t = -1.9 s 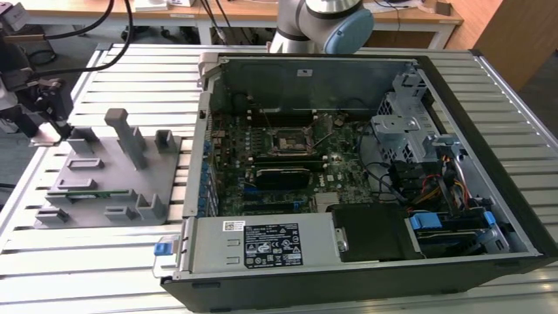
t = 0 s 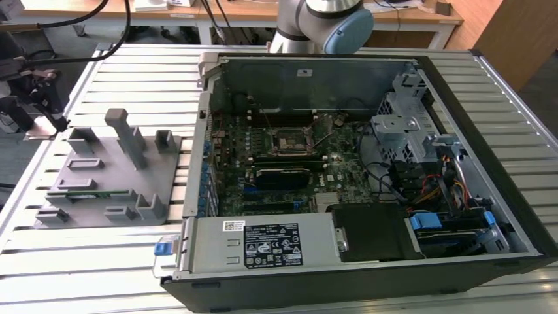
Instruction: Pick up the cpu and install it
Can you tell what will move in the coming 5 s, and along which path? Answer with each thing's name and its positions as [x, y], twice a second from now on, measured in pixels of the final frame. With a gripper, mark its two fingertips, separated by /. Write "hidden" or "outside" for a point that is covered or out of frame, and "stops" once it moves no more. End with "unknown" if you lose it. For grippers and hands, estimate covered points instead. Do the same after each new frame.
silver square CPU: [41, 128] [40, 126] [39, 124] [38, 122] [38, 122] [38, 120] [36, 118] [33, 114] [30, 109] [26, 104] [22, 99]
black two-finger gripper: [27, 128]/[62, 127] [26, 126]/[61, 126] [25, 124]/[59, 124] [24, 122]/[59, 122] [24, 121]/[59, 121] [24, 119]/[59, 119] [22, 117]/[58, 117] [19, 114]/[55, 113] [16, 109]/[52, 109] [12, 104]/[48, 103] [8, 99]/[45, 99]

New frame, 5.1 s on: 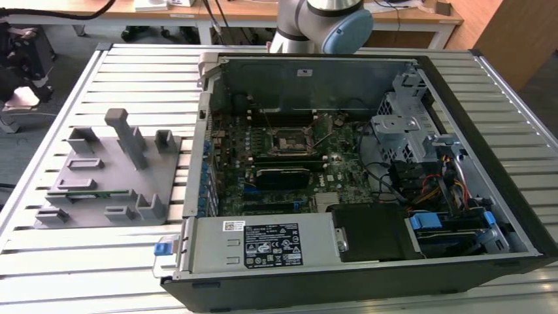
silver square CPU: [22, 99] [19, 94] [15, 89] [13, 86] [12, 83] [15, 83] [19, 83] [25, 84] [32, 84] [40, 84] [47, 84]
black two-finger gripper: [7, 99]/[44, 98] [4, 94]/[41, 93] [1, 89]/[38, 88] [0, 86]/[36, 85] [0, 83]/[36, 83] [0, 83]/[38, 82] [4, 83]/[42, 82] [9, 83]/[48, 82] [17, 83]/[56, 82] [24, 83]/[63, 82] [32, 83]/[70, 82]

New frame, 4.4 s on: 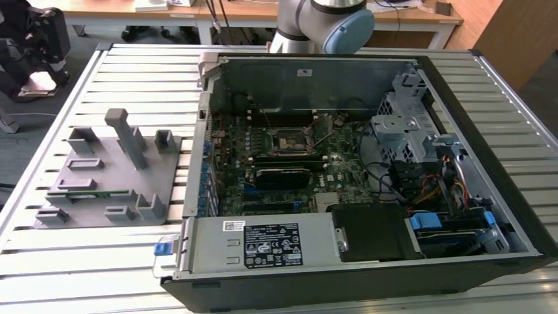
silver square CPU: [38, 84] [46, 84] [53, 84] [61, 84] [69, 84] [78, 84] [87, 85] [97, 87] [107, 88] [120, 89] [134, 89]
black two-finger gripper: [23, 83]/[62, 82] [30, 83]/[69, 82] [38, 83]/[76, 82] [46, 83]/[83, 82] [54, 83]/[92, 82] [62, 83]/[100, 82] [71, 84]/[109, 83] [80, 86]/[118, 85] [90, 87]/[128, 87] [102, 88]/[140, 88] [117, 88]/[155, 88]

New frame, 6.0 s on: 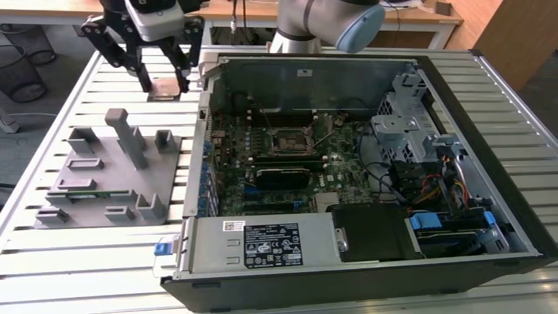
silver square CPU: [164, 89] [180, 89] [191, 89] [201, 89] [209, 90] [211, 93] [214, 96] [217, 99] [228, 99] [239, 99] [251, 99]
black two-finger gripper: [147, 89]/[185, 89] [163, 89]/[201, 89] [174, 89]/[211, 89] [183, 90]/[220, 90] [192, 91]/[228, 91] [194, 94]/[231, 94] [196, 96]/[233, 96] [199, 99]/[237, 99] [209, 99]/[247, 99] [221, 99]/[258, 99] [233, 99]/[270, 99]

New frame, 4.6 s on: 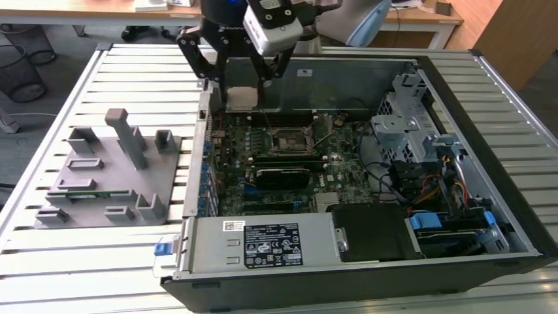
silver square CPU: [242, 99] [253, 99] [262, 98] [267, 97] [272, 96] [276, 96] [281, 95] [284, 95] [287, 95] [291, 96] [294, 96]
black two-finger gripper: [224, 99]/[261, 99] [235, 99]/[272, 99] [243, 99]/[281, 99] [248, 98]/[286, 98] [253, 97]/[290, 97] [258, 96]/[295, 96] [262, 96]/[299, 96] [266, 96]/[302, 96] [269, 96]/[306, 96] [273, 96]/[309, 96] [277, 96]/[312, 97]

